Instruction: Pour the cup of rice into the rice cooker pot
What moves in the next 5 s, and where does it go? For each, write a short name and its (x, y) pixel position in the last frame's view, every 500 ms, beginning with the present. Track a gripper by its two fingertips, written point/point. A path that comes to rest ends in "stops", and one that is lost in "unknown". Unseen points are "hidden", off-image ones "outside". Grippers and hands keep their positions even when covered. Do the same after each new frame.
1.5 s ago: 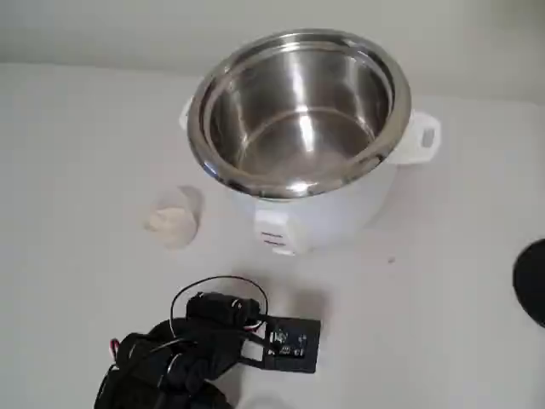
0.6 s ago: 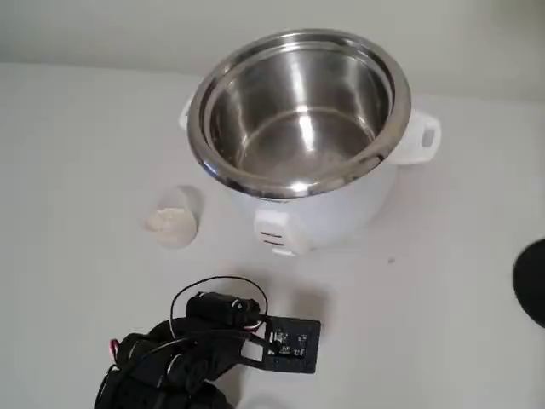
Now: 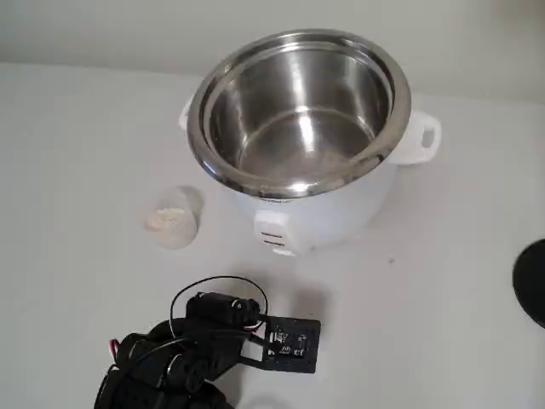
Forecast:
translucent plastic cup: (171, 218) (171, 218) (171, 218) (171, 218) (171, 218) (173, 215) (153, 187) (126, 153) (114, 138) (119, 122) (136, 89)
white rice: (171, 226) (171, 226) (171, 226) (171, 226) (171, 226) hidden (151, 191) (130, 164) (117, 150) (122, 134) (138, 102)
black robot gripper: (253, 303)/(255, 310) (186, 284)/(224, 281) (120, 265)/(194, 252) (130, 247)/(203, 225) (142, 228)/(207, 203) (147, 217)/(204, 200) (127, 198)/(183, 181) (99, 168)/(161, 152) (84, 152)/(152, 135) (88, 134)/(157, 122) (104, 100)/(176, 94)

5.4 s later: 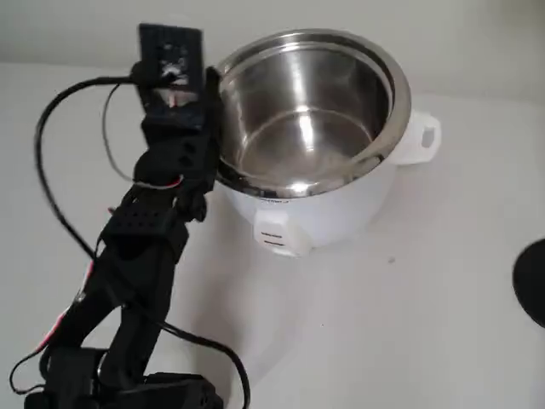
translucent plastic cup: (174, 61) (228, 41) (243, 47) (258, 52) (272, 58) (272, 53) (228, 61) (118, 87) (131, 167) (149, 208) (152, 193)
white rice: (175, 75) (228, 51) (252, 74) (275, 98) (298, 121) (304, 135) (308, 144) stops
black robot gripper: (138, 68)/(212, 71) (191, 17)/(250, 63) (214, 16)/(253, 73) (237, 14)/(257, 82) (261, 13)/(260, 92) (264, 9)/(259, 89) (213, 28)/(228, 91) (77, 82)/(152, 101) (99, 179)/(162, 169) (121, 226)/(178, 202) (117, 216)/(175, 180)

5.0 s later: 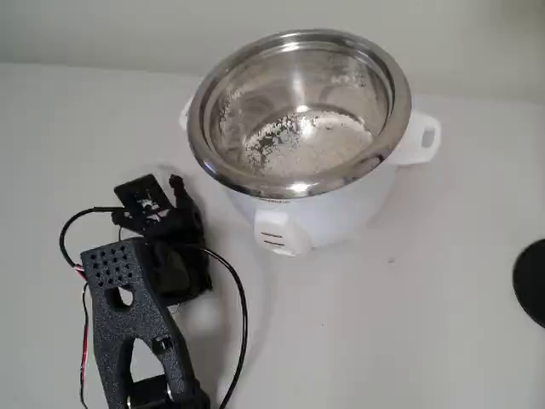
black robot gripper: (117, 216)/(175, 180) (97, 211)/(169, 179) (64, 155)/(160, 139) (160, 182)/(207, 196) (231, 243)/(239, 247) (250, 276)/(254, 282) (264, 302)/(266, 309) stops

